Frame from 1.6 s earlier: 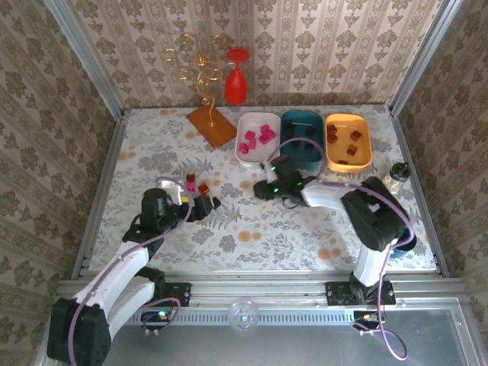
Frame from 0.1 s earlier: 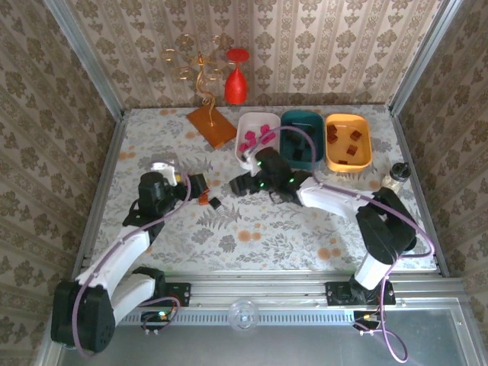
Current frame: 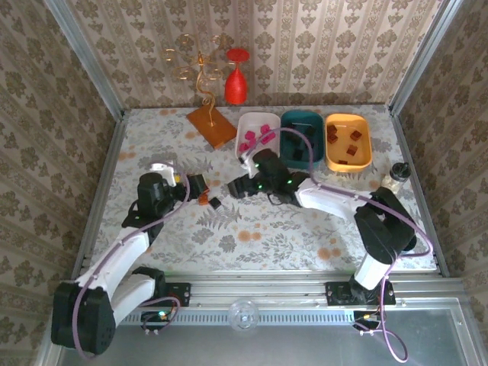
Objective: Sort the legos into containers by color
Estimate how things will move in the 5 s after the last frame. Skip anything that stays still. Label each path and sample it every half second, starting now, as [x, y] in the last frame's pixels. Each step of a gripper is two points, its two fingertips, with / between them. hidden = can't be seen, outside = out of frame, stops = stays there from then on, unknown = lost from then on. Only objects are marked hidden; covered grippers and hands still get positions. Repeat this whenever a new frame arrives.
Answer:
black lego brick: [215, 203] [215, 203] [215, 203] [239, 194] hidden hidden [289, 142] stops
brown lego brick: [203, 199] [203, 199] [203, 199] hidden hidden [203, 199] [203, 199] hidden hidden hidden [232, 206]
robot's left gripper: [180, 177]/[201, 176] [172, 194]/[192, 191] [173, 200]/[193, 196] [182, 199]/[200, 196] [236, 173]/[255, 181] [259, 161]/[277, 169] [263, 156]/[282, 164] [214, 158]/[234, 161] [184, 190]/[204, 187] [193, 198]/[212, 196] [229, 196]/[246, 197]
robot's right gripper: [232, 184]/[250, 175] [214, 212]/[228, 198] [213, 206]/[223, 197] [229, 198]/[236, 194] [278, 163]/[285, 162] [299, 134]/[305, 136] [291, 140]/[303, 143] [270, 143]/[288, 143] [231, 191]/[249, 181] [238, 197]/[255, 186] [264, 188]/[285, 184]

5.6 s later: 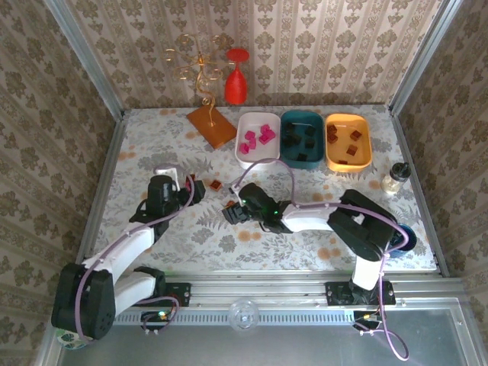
brown lego brick: [230, 205] hidden hidden hidden hidden [348, 131] stops
robot's left gripper: [181, 188]/[200, 184] [177, 191]/[197, 187] [180, 192]/[199, 188] [191, 191]/[210, 190] [190, 191]/[210, 190] [178, 190]/[198, 185] [174, 187]/[193, 180] [187, 182]/[201, 179] [191, 184]/[202, 184] [192, 186]/[200, 186] [219, 162]/[227, 163]
robot's right gripper: [228, 208]/[245, 197] [226, 208]/[234, 202] [251, 191]/[258, 187] [340, 136]/[347, 140] [342, 118]/[355, 127] [262, 149]/[281, 148] [216, 182]/[234, 173] [239, 186]/[258, 179] [248, 183]/[267, 179] [250, 183]/[269, 180] [267, 179]/[288, 177]

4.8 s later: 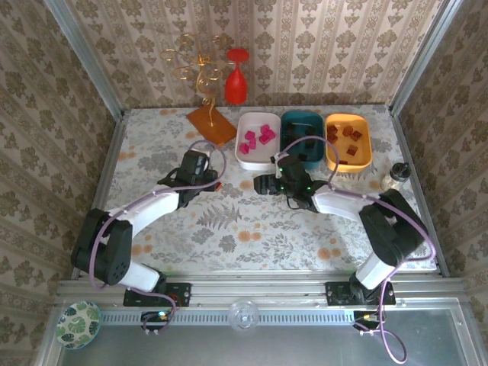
brown lego brick: [216, 185] [216, 185] [216, 185] [216, 185] [216, 185] hidden hidden hidden hidden [337, 143] [337, 143]
robot's left gripper: [204, 175]/[212, 176] [242, 145]/[251, 146] [243, 137]/[260, 141] [185, 180]/[206, 181] [165, 191]/[186, 186] [162, 189]/[184, 183] [169, 189]/[189, 184] [187, 188]/[207, 186] [188, 187]/[209, 186] [181, 181]/[200, 176] [191, 174]/[205, 172]
robot's right gripper: [258, 181]/[277, 178] [276, 183]/[297, 182] [282, 184]/[304, 184] [247, 201]/[267, 190] [217, 198]/[234, 185] [213, 185]/[223, 178] [234, 187]/[241, 182] [333, 140]/[341, 143] [341, 123]/[355, 133] [287, 146]/[306, 149] [291, 154]/[310, 157]

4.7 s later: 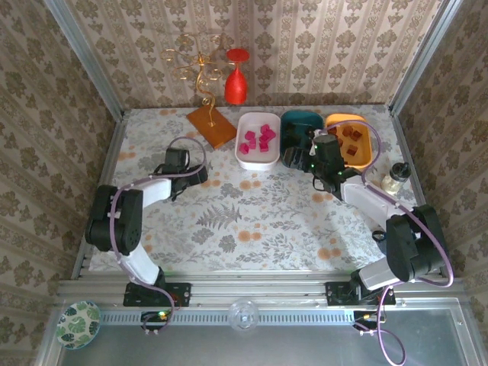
brown lego brick: hidden hidden hidden [265, 201] hidden hidden hidden hidden hidden [342, 153] [342, 153]
robot's left gripper: [184, 177]/[202, 172] [196, 174]/[205, 173] [255, 189]/[266, 192] [223, 186]/[243, 190] [206, 194]/[226, 196] [205, 193]/[226, 194] [209, 195]/[229, 197] [247, 178]/[264, 184] [281, 154]/[297, 161] [240, 153]/[259, 159] [163, 165]/[190, 163]
robot's right gripper: [289, 153]/[309, 157] [292, 158]/[312, 161] [302, 165]/[322, 169] [285, 198]/[306, 198] [261, 203]/[279, 196] [269, 197]/[281, 193] [281, 178]/[289, 176] [344, 142]/[351, 146] [343, 136]/[353, 142] [336, 133]/[354, 143] [340, 165]/[369, 174]

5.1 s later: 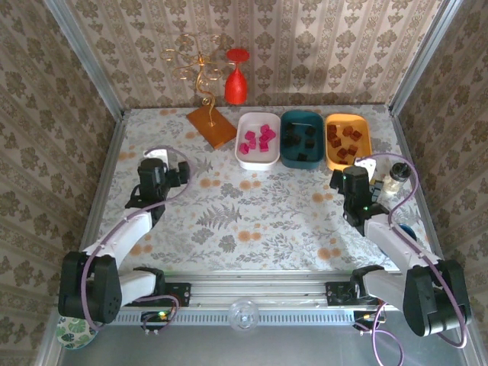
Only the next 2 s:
robot's left gripper: [154, 165]/[182, 163] [148, 177]/[175, 176] [145, 174]/[172, 174] stops
robot's right gripper: [342, 172]/[370, 180] [336, 175]/[364, 177] [334, 169]/[361, 171] [330, 167]/[357, 169] [330, 167]/[357, 169]

